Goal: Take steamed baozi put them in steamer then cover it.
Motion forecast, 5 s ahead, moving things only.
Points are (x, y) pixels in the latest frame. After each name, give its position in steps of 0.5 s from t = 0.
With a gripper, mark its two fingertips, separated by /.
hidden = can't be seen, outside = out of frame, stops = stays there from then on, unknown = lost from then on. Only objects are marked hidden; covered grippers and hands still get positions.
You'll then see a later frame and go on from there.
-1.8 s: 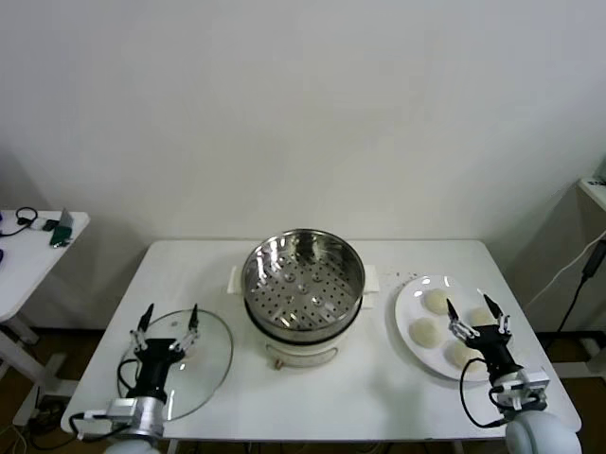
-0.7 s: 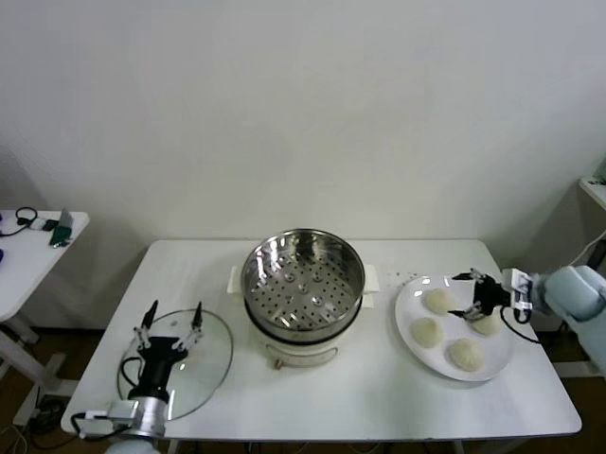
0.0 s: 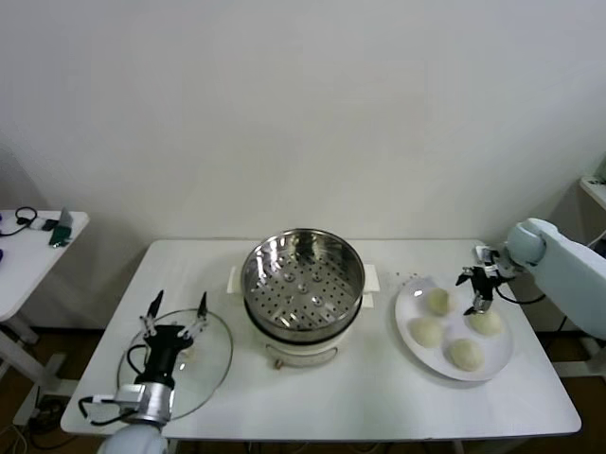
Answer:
white baozi: (438, 301) (438, 301) (438, 301) (438, 301) (437, 293) (395, 261) (352, 229) (330, 235) (317, 252) (303, 269) (303, 269)
robot's left gripper: (162, 294)/(203, 296) (156, 292)/(197, 294) (152, 291)/(194, 292) (149, 292)/(190, 293) (145, 294)/(187, 295) (145, 297)/(187, 299) (149, 303)/(190, 305) (144, 305)/(186, 307) (141, 303)/(183, 304) stops
robot's right gripper: (455, 285)/(463, 314) (445, 288)/(454, 316) (438, 290)/(448, 318) (439, 292)/(448, 316) (436, 277)/(446, 301) (400, 222)/(419, 244) (334, 218)/(362, 233) (300, 244)/(330, 251) (291, 264)/(321, 268) (291, 264)/(325, 267) (313, 230)/(346, 243)

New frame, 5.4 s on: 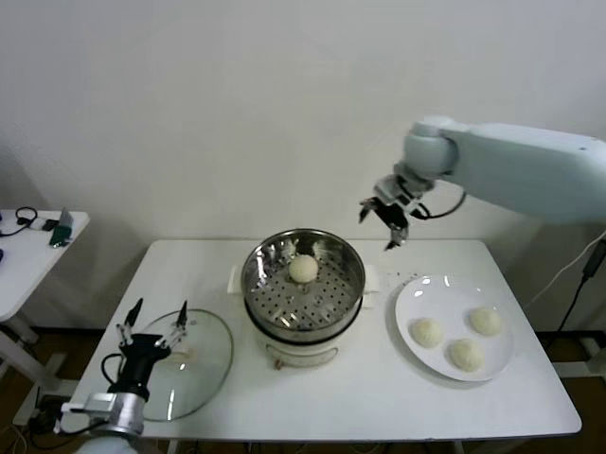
white baozi: (427, 332) (427, 332) (427, 332) (427, 332) (426, 330) (423, 326) (404, 269) (367, 235) (310, 246) (290, 278) (282, 290)
robot's left gripper: (142, 302)/(184, 304) (141, 304)/(184, 306) (135, 307)/(178, 308) (129, 309)/(173, 310) (132, 307)/(176, 308) (131, 308)/(175, 309) (137, 307)/(180, 308) (145, 307)/(188, 309) (146, 308)/(189, 311) (144, 306)/(187, 308) (143, 304)/(186, 307)
robot's right gripper: (373, 229)/(395, 258) (428, 279)/(442, 313) (436, 310)/(448, 343) (430, 319)/(440, 350) (425, 322)/(434, 350) (425, 315)/(432, 341) (416, 259)/(422, 285) (365, 216)/(369, 243) (309, 240)/(314, 267) (291, 273)/(298, 300) (282, 280)/(288, 307)

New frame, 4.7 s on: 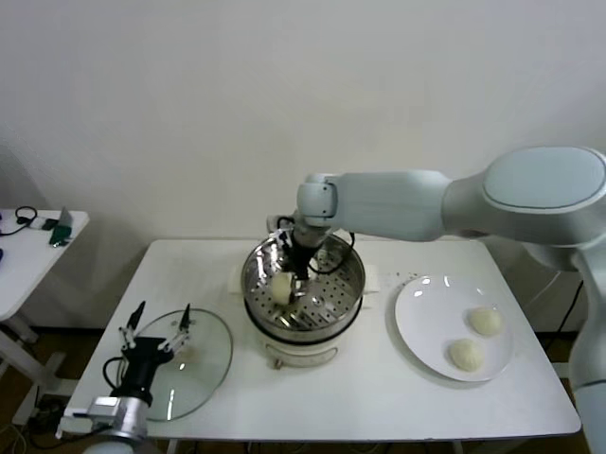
white baozi: (466, 354) (466, 354) (466, 354) (466, 354) (466, 354) (466, 354) (466, 354) (459, 338) (442, 299) (417, 269) (358, 273)
robot's right gripper: (287, 278)/(293, 305) (279, 282)/(286, 309) (284, 275)/(292, 306) (336, 250)/(349, 281) (428, 282)/(444, 316) (461, 322)/(478, 356) (465, 341)/(481, 375) (462, 345)/(477, 374) (453, 318)/(470, 345) (405, 251)/(432, 270) (334, 251)/(367, 258)

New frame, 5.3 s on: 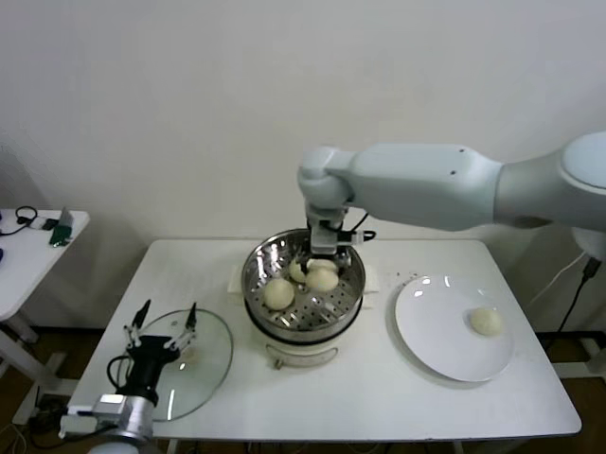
white baozi: (322, 276) (312, 304) (312, 313) stops
white baozi: (486, 321) (486, 321) (486, 321) (486, 321) (486, 321) (486, 321) (486, 321) (485, 316) (483, 310) (455, 265) (393, 233)
robot's left gripper: (149, 303)/(193, 306) (145, 306)/(189, 307) (144, 306)/(188, 307) (150, 304)/(194, 306) (158, 301)/(201, 304) (152, 304)/(196, 307) (152, 307)/(196, 310) (151, 306)/(196, 309) (152, 305)/(197, 309) (162, 300)/(206, 304) (173, 299)/(216, 305)
robot's right gripper: (309, 278)/(342, 280) (298, 311)/(331, 310) (295, 309)/(333, 309) (329, 257)/(367, 269) (432, 257)/(455, 288) (484, 289)/(499, 322) (489, 304)/(500, 336) (483, 311)/(494, 341) (484, 307)/(492, 333) (457, 259)/(462, 285) (396, 221)/(399, 246)

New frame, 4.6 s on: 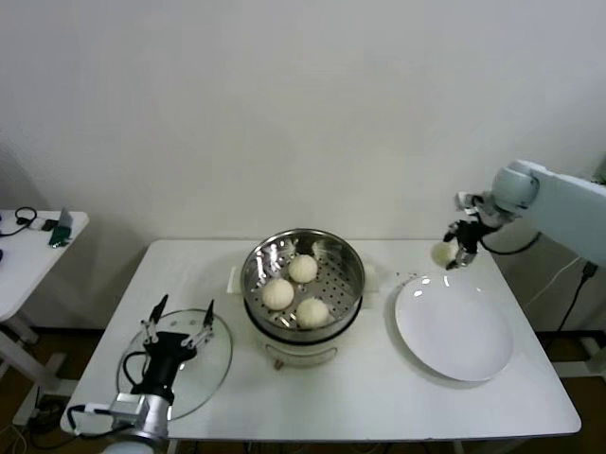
white baozi: (445, 253) (380, 228) (339, 251) (332, 274) (334, 282) stops
robot's left gripper: (165, 299)/(209, 303) (173, 298)/(216, 304) (170, 297)/(214, 303) (171, 299)/(213, 305) (170, 299)/(213, 305) (168, 298)/(211, 304) (172, 296)/(215, 303) (174, 291)/(217, 301) (162, 289)/(203, 305) (160, 312)/(184, 337) (162, 337)/(176, 363)
robot's right gripper: (447, 248)/(451, 273) (383, 221)/(386, 246) (342, 242)/(347, 268) (333, 265)/(340, 291) (334, 268)/(342, 298) (334, 251)/(341, 282) (339, 223)/(339, 257) (358, 205)/(343, 237) (401, 207)/(374, 229) (452, 238)/(418, 249) (478, 261)/(442, 267)

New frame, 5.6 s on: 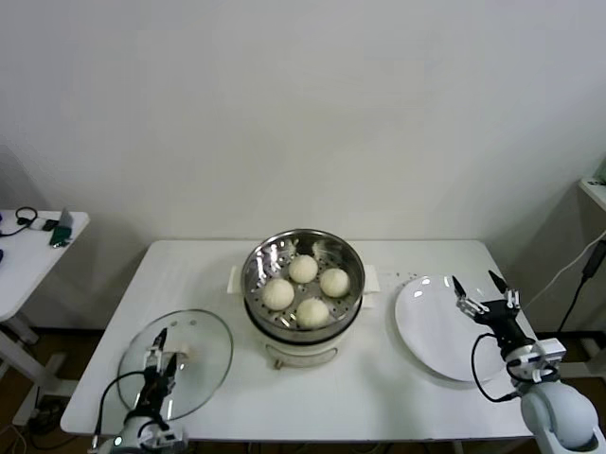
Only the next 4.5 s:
round glass lid: (175, 365) (175, 364) (175, 362) (172, 357) (150, 344) (144, 314) (196, 294) (261, 276) (301, 274) (308, 279)
robot's left gripper: (165, 333)/(175, 357) (164, 320)/(174, 343) (169, 324)/(175, 338) (173, 325)/(174, 328) (155, 312)/(157, 314) (132, 281)/(134, 283) (181, 252)/(182, 255) (254, 230)/(255, 233) (301, 239)/(301, 241) (312, 241)/(312, 244)
robot's right gripper: (493, 273)/(455, 278) (494, 278)/(457, 283) (494, 280)/(456, 285) (495, 281)/(457, 285) (497, 278)/(459, 284) (488, 273)/(451, 280) (482, 277)/(445, 284) (488, 285)/(450, 291) (500, 294)/(462, 298) (510, 299)/(470, 302)

